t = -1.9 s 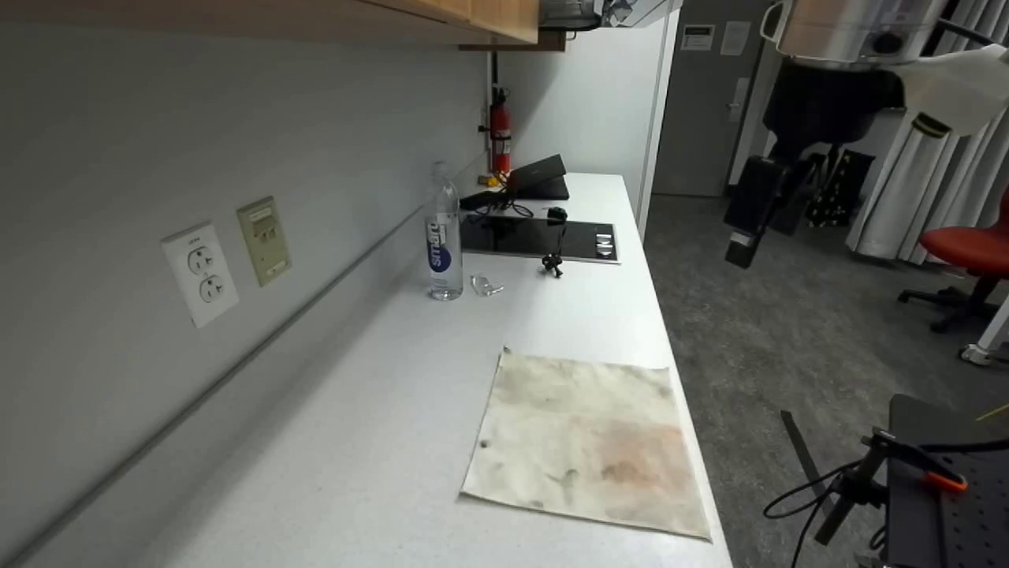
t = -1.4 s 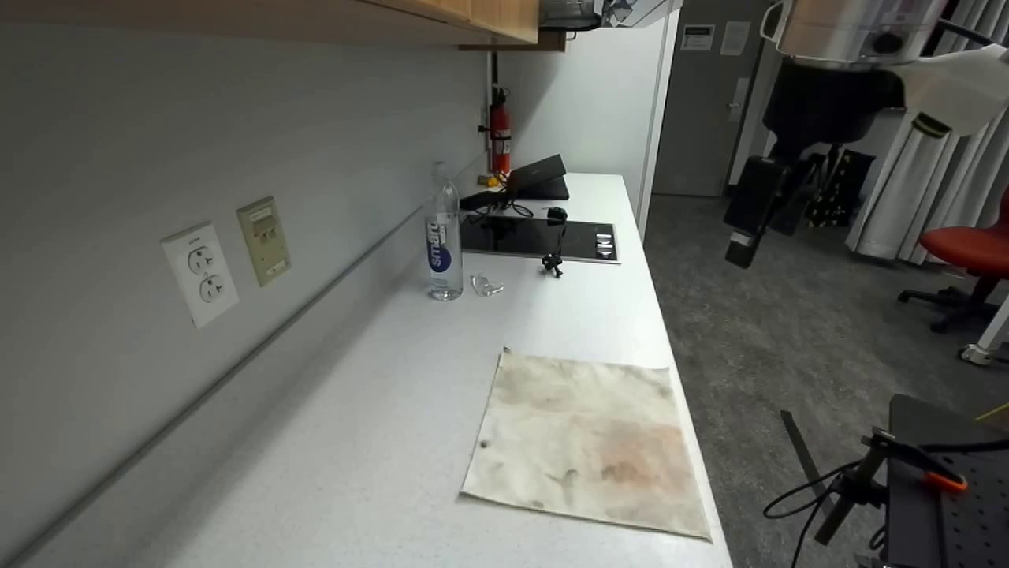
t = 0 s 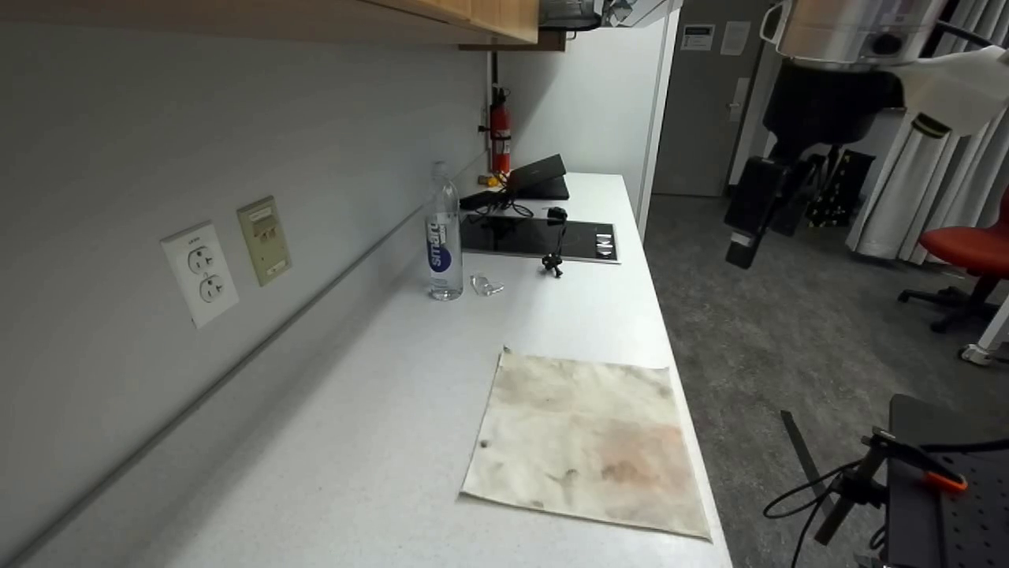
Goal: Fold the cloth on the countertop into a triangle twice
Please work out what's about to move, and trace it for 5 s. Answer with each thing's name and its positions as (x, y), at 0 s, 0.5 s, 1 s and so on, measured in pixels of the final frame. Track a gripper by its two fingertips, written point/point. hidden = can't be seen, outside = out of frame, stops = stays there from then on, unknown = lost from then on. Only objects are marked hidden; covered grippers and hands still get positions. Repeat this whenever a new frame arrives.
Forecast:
gripper: (780, 230)/(738, 260) (770, 236)/(727, 262) (730, 265)/(690, 287) (724, 280)/(685, 302) (725, 280)/(689, 304) (717, 290)/(688, 314) (716, 292)/(688, 317) (696, 312)/(676, 336) (697, 328)/(682, 353) (698, 337)/(679, 361) (691, 343)/(667, 365)

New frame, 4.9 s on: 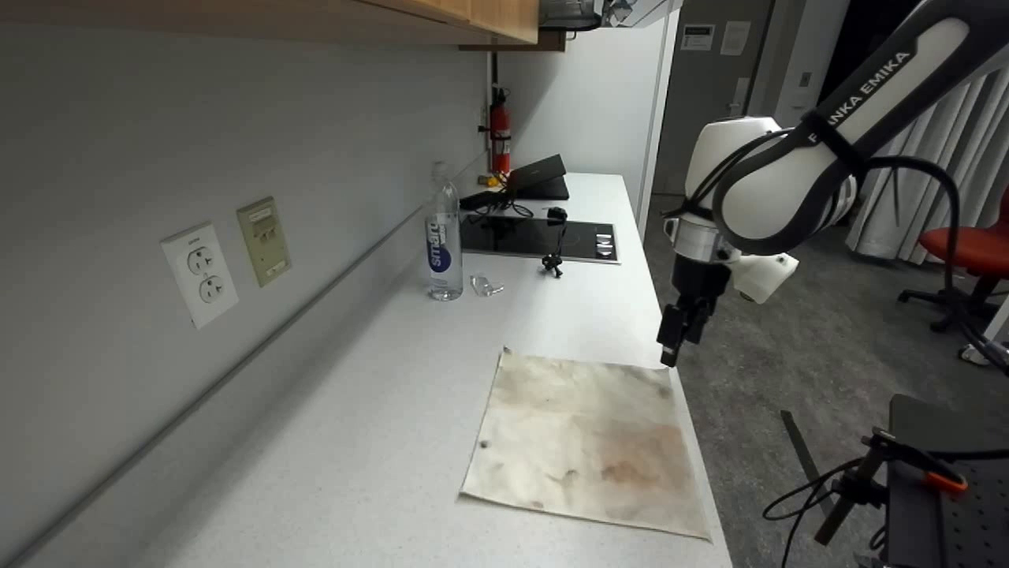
stained beige cloth: (587, 440) (587, 440) (587, 440) (587, 440) (587, 440) (587, 440) (587, 440) (587, 438) (587, 435) (579, 440) (568, 448)
gripper: (693, 341)/(670, 363) (683, 349)/(658, 369) (678, 359)/(651, 380) (673, 368)/(645, 388) (668, 370)/(639, 389) (656, 370)/(625, 388) (647, 375)/(632, 383) (639, 367)/(638, 367) (620, 346)/(619, 347) (576, 363)/(575, 364) (545, 385)/(544, 386)

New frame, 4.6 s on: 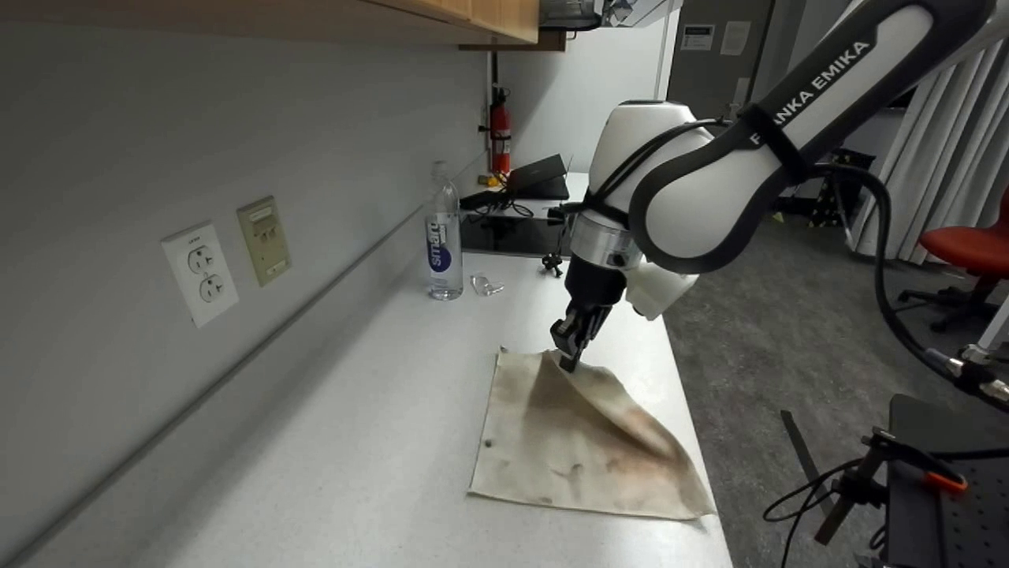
stained beige cloth: (577, 442) (565, 449) (561, 453) stops
gripper: (569, 366)/(568, 367) (540, 390)/(539, 391) (521, 411)/(520, 413) (521, 411)/(506, 428) (538, 393)/(506, 429) (608, 412)/(584, 457) (678, 435)/(666, 490) (697, 459)/(689, 520) (697, 458)/(687, 517) (683, 478)/(672, 538) (677, 505)/(671, 541)

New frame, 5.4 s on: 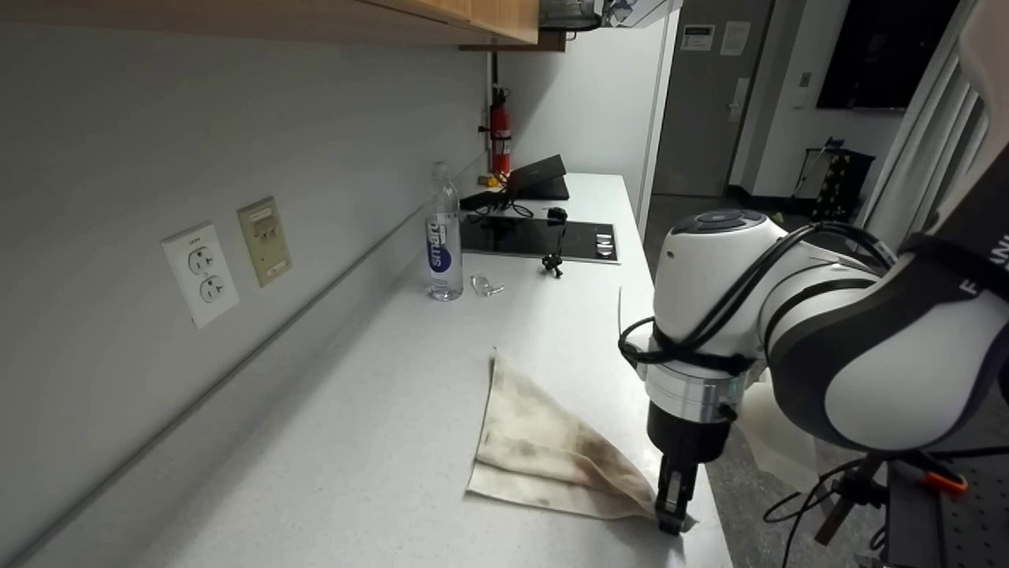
stained beige cloth: (557, 456) (579, 474) (573, 465) (562, 454) (555, 445) (552, 443) stops
gripper: (670, 519)/(669, 528) (710, 546)/(710, 548) (695, 491)/(695, 493) (625, 425)/(624, 426) (582, 405)/(581, 407) (559, 391)/(558, 392) (562, 377)/(550, 392) (566, 352)/(538, 388) (562, 331)/(536, 371) (578, 289)/(557, 325) (592, 250)/(576, 278)

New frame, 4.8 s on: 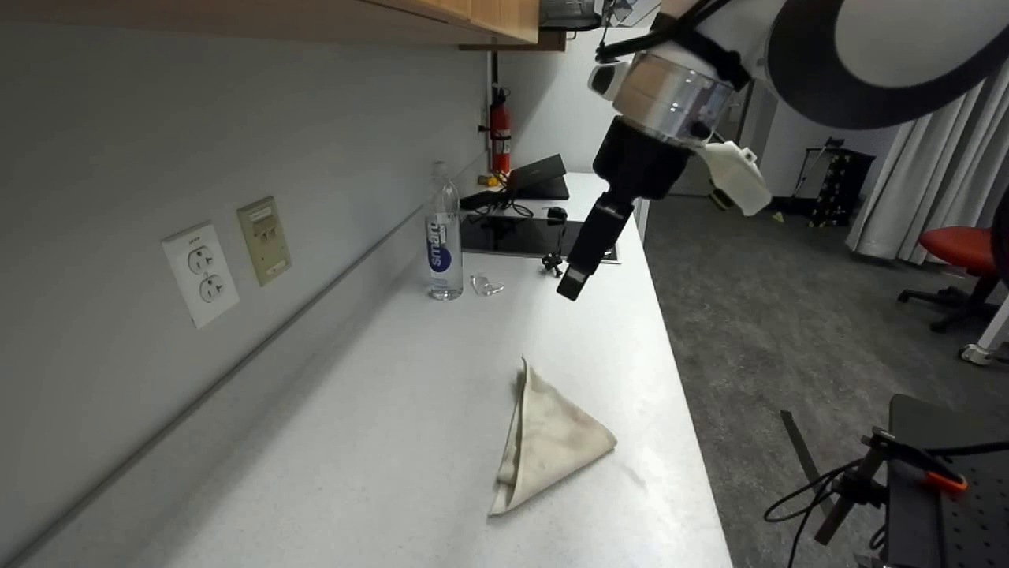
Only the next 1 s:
gripper: (586, 261)/(567, 293) (603, 242)/(591, 268) (606, 243)/(594, 269)

